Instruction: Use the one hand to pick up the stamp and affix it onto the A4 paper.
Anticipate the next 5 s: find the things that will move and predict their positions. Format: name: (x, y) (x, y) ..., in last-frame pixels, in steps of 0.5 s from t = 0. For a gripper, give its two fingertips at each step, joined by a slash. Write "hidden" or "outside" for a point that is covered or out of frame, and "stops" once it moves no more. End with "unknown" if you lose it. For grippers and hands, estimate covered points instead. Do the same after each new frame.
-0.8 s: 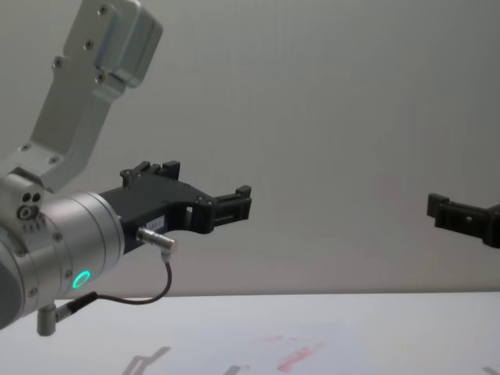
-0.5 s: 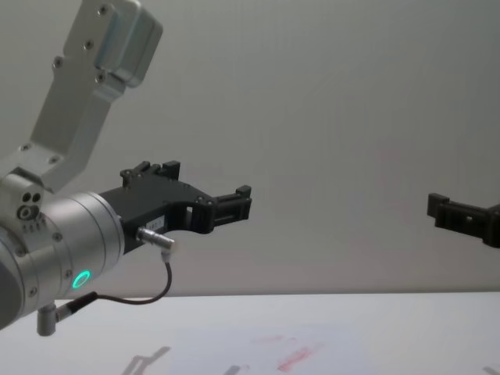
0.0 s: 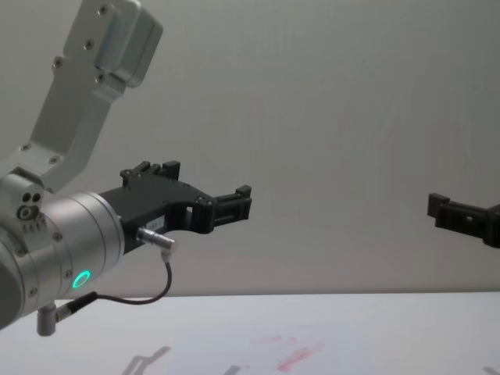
right gripper: (432, 205)/(498, 180) (432, 205)/(498, 180) (437, 209)/(498, 184) (445, 215)/(498, 190) outside outside outside outside outside (494, 373)/(498, 367) (469, 348)/(484, 340)

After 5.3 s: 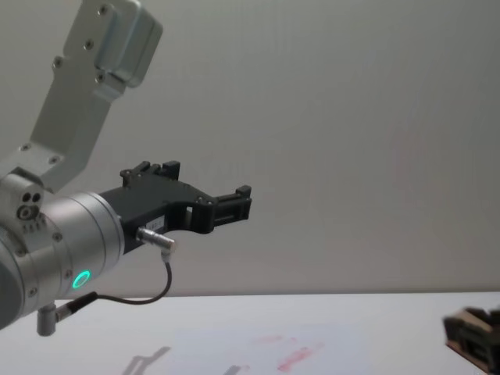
wooden stamp: (472, 342) (377, 322) (303, 355) (279, 373) hidden (310, 289) (378, 309) (446, 328) (498, 346) (498, 359) (498, 372)
right gripper: (450, 328)/(472, 319) (356, 310)/(378, 298) (283, 349)/(304, 341) (258, 373)/(278, 373) (255, 373)/(275, 373) (291, 277)/(312, 268) (364, 294)/(379, 285) (438, 311)/(446, 301) (497, 324)/(498, 315) outside outside

